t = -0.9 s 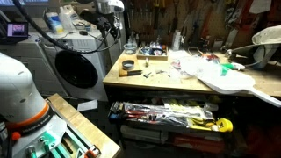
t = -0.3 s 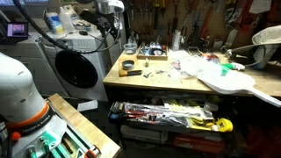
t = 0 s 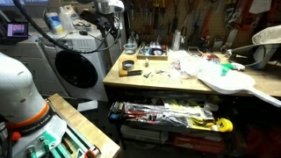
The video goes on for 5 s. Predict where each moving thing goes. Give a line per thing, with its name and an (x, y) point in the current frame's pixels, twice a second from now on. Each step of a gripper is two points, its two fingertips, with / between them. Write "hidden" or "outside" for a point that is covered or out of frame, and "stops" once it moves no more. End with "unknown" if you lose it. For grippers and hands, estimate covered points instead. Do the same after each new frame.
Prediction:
gripper: (116, 43)/(105, 38) (132, 38)/(118, 37) (165, 25)/(148, 32) (189, 26)/(171, 36) (190, 26)/(173, 36) (197, 32)/(180, 41) (206, 47)/(192, 55) (207, 51)/(197, 60) (206, 58)/(200, 64) (205, 63)/(203, 64) (202, 60)/(202, 60)

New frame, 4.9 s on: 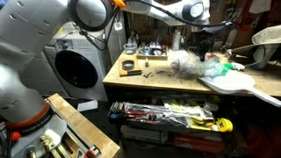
clear plastic bag with contents: (195, 67) (189, 62) (180, 52) (179, 48) (181, 51) (181, 59) (180, 65) (178, 66) stops
gripper: (204, 61)/(203, 61) (193, 51)/(193, 52) (184, 42)/(184, 42) (181, 35)/(181, 35) (184, 38)/(184, 38) (184, 50)/(184, 50) (173, 62)/(173, 62) (177, 61)/(171, 59) (190, 57)/(174, 54) (199, 59)/(184, 57) (202, 46)/(187, 46)

